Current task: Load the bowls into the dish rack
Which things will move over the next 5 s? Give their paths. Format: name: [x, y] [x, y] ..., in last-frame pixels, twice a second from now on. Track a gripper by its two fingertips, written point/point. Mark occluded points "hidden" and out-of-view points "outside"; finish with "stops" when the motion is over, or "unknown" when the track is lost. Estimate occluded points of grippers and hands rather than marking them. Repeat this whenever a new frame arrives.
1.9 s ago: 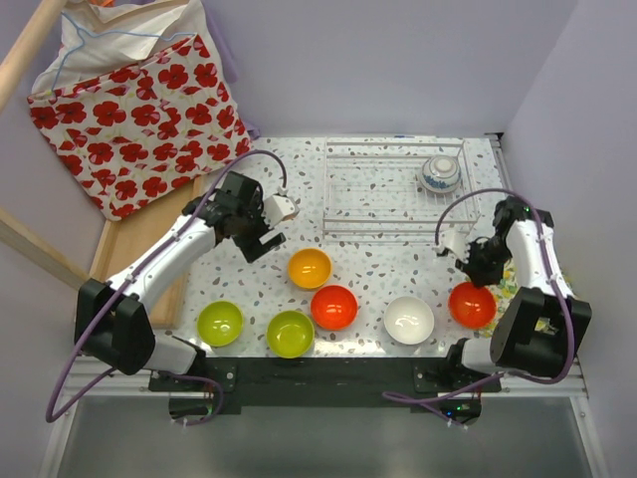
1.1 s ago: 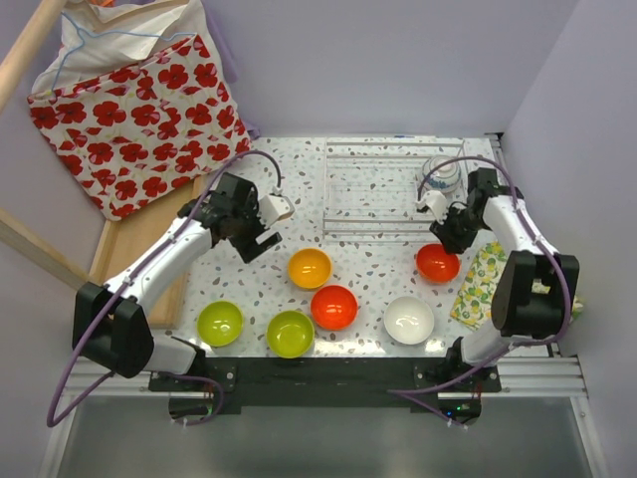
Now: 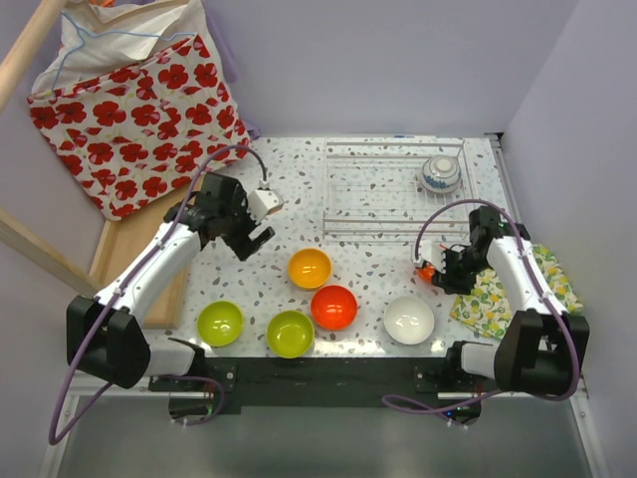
red-orange bowl: [438, 263] [440, 264] [446, 261] [429, 211] [399, 193] [386, 196] [395, 195] [392, 200] [391, 200] [392, 200] [404, 204]
robot's left gripper: [239, 223]/[257, 250] [235, 223]/[254, 248] [240, 221]/[259, 246] [295, 181]/[313, 207] [310, 171]/[330, 191] [328, 177]/[346, 199] [328, 173]/[346, 196] [328, 174]/[346, 197] [328, 175]/[346, 197] [328, 178]/[346, 200] [329, 180]/[347, 202]
robot's right gripper: [445, 292]/[445, 278] [442, 285]/[442, 277] [443, 284]/[443, 284] [436, 220]/[436, 220] [395, 193]/[395, 193] [390, 189]/[390, 189] [398, 189]/[398, 189] [397, 194]/[397, 194] [396, 195]/[396, 195] [397, 192]/[397, 193] [416, 198]/[420, 201]

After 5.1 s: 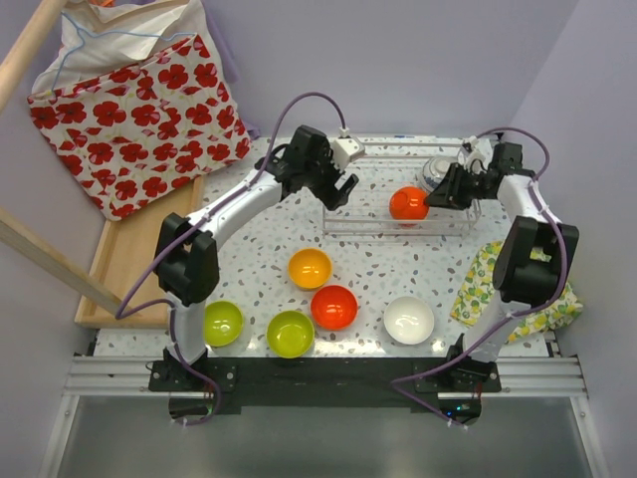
red-orange bowl: [409, 205] [418, 207] [425, 207] [425, 207] [425, 207] [425, 207] [425, 207] [425, 207] [431, 208] [439, 210] [444, 210]
red-orange bowl: [333, 308] [333, 308] [333, 308] [333, 308] [334, 307] [344, 282] [367, 201] [389, 193] [401, 199] [407, 202] [412, 202]
robot's left gripper: [329, 180]/[347, 202] [320, 148]/[343, 171] [262, 149]/[291, 169] [249, 164]/[279, 182] [248, 168]/[279, 186] [252, 169]/[282, 189] [269, 146]/[296, 164] [319, 157]/[339, 174] [360, 182]/[360, 182] [377, 191]/[377, 191] [395, 203]/[395, 203]
robot's right gripper: [424, 201]/[430, 203] [437, 182]/[446, 180] [370, 267]/[371, 250] [348, 319]/[340, 305] [352, 324]/[344, 312] [354, 319]/[354, 319] [364, 221]/[364, 221] [394, 191]/[394, 191] [404, 192]/[404, 192] [408, 195]/[408, 195] [411, 198]/[411, 198]

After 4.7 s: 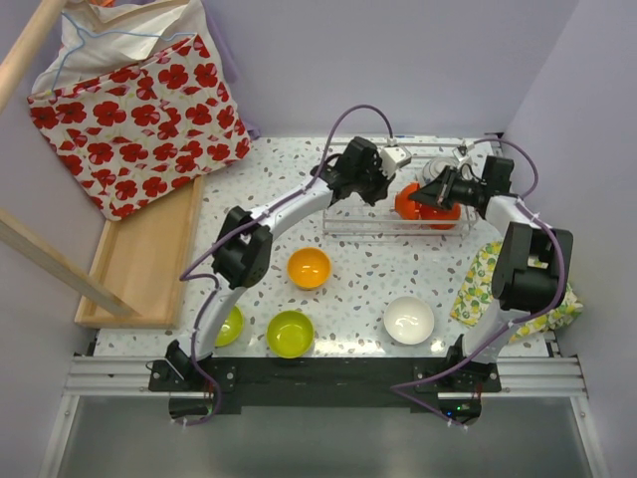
red-orange bowl: [408, 202] [415, 202] [427, 203] [436, 205] [440, 207] [439, 208] [441, 209] [445, 209] stops
robot's left gripper: [387, 197]/[387, 197] [399, 207]/[399, 207] [410, 208]/[410, 208] [424, 207]/[424, 207] [432, 207]/[432, 207] [385, 187]/[385, 187] [341, 205]/[341, 205] [331, 201]/[331, 201] [328, 194]/[328, 194] [306, 175]/[323, 196] [221, 170]/[252, 191]
robot's right gripper: [410, 197]/[410, 197] [416, 199]/[417, 200] [446, 205]/[450, 206] [458, 201]/[465, 201] [456, 205]/[462, 206] [433, 201]/[433, 201] [436, 196]/[436, 196] [448, 199]/[448, 199] [458, 201]/[458, 201] [455, 189]/[469, 188] [367, 240]/[376, 216]

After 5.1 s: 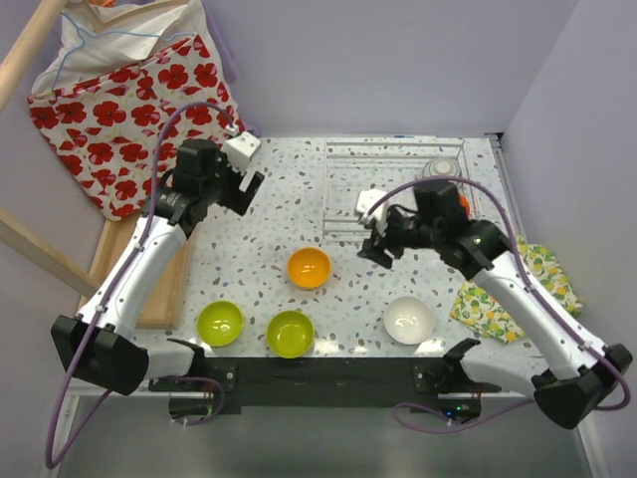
lime green bowl: [290, 334] [290, 334] [290, 334] [285, 334] [255, 294] [335, 165] [346, 153] [348, 153] [353, 156] [359, 159] [370, 162]
robot's left gripper: [221, 175]/[251, 195] [190, 182]/[226, 194] [191, 193]/[226, 204] [190, 195]/[225, 206] [197, 189]/[228, 198] [262, 153]/[262, 153] [292, 180]/[292, 180] [319, 176]/[319, 176] [323, 172]/[323, 172] stops
robot's right gripper: [356, 254]/[362, 229] [313, 351]/[299, 331] [303, 357]/[291, 342] [298, 348]/[298, 348] [269, 324]/[268, 324] [330, 172]/[330, 172] [354, 141]/[354, 142] [352, 146]/[352, 146] [359, 148]/[359, 148] [364, 152]/[364, 152] [375, 155]/[377, 157]

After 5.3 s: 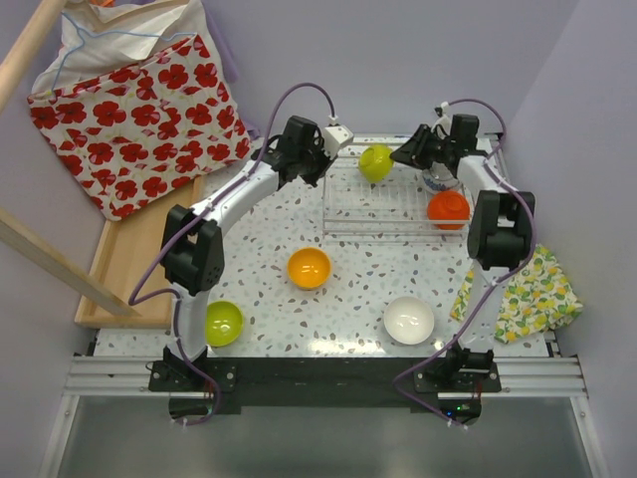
lime green bowl: [220, 324] [220, 324] [220, 324] [220, 324] [220, 324] [220, 324] [221, 322] [227, 316] [237, 284] [297, 218] [351, 166]
robot's left gripper: [325, 175]/[325, 175] [312, 165]/[324, 177] [243, 130]/[270, 152] [207, 161]/[237, 178] [168, 200]/[202, 207] [171, 207]/[204, 214] [174, 211]/[207, 218] [179, 210]/[210, 218] [183, 203]/[213, 211] [212, 195]/[237, 209] [258, 155]/[276, 171]
robot's right gripper: [391, 156]/[395, 159] [399, 151]/[407, 154] [340, 212]/[347, 200] [283, 287]/[276, 267] [250, 333]/[239, 317] [244, 352]/[232, 340] [236, 342]/[233, 338] [244, 333]/[241, 329] [250, 317]/[250, 316] [286, 249]/[286, 248] [355, 179]/[355, 178]

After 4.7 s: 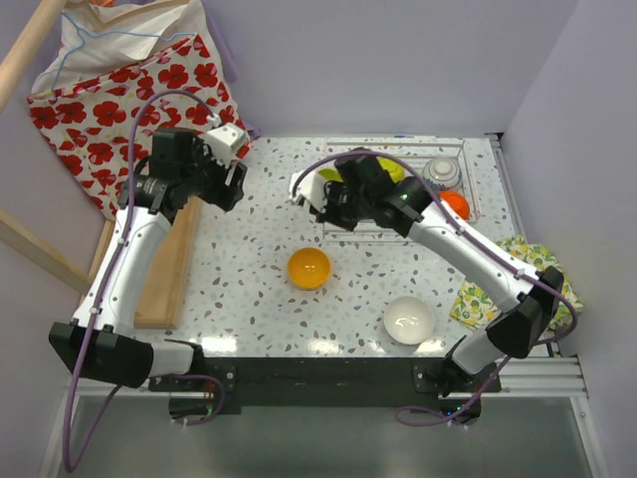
lime green bowl: [385, 172] [385, 172] [385, 172] [385, 172] [386, 173] [389, 173] [390, 173] [391, 173] [396, 172] stops
lime green bowl: [335, 186] [361, 153] [355, 158] [356, 163] [359, 168] [362, 169] [371, 165] [380, 163] [394, 167] stops
robot's left gripper: [221, 180]/[244, 194] [284, 154]/[295, 166] [321, 153]/[321, 153] [336, 158]/[336, 158] [342, 160]/[342, 160] [350, 163]/[350, 163] [356, 167]/[356, 167] [365, 165]/[365, 165] [383, 167]/[383, 167] [382, 160]/[382, 160] [338, 161]/[338, 161]
robot's right gripper: [325, 216]/[325, 216] [357, 158]/[357, 158] [357, 155]/[358, 155] [359, 159]/[359, 159] [361, 165]/[361, 165] [364, 165]/[365, 166] [381, 159]/[384, 162] [400, 152]/[405, 155] [406, 154]/[412, 155] [411, 161]/[414, 162] [397, 153]/[397, 153]

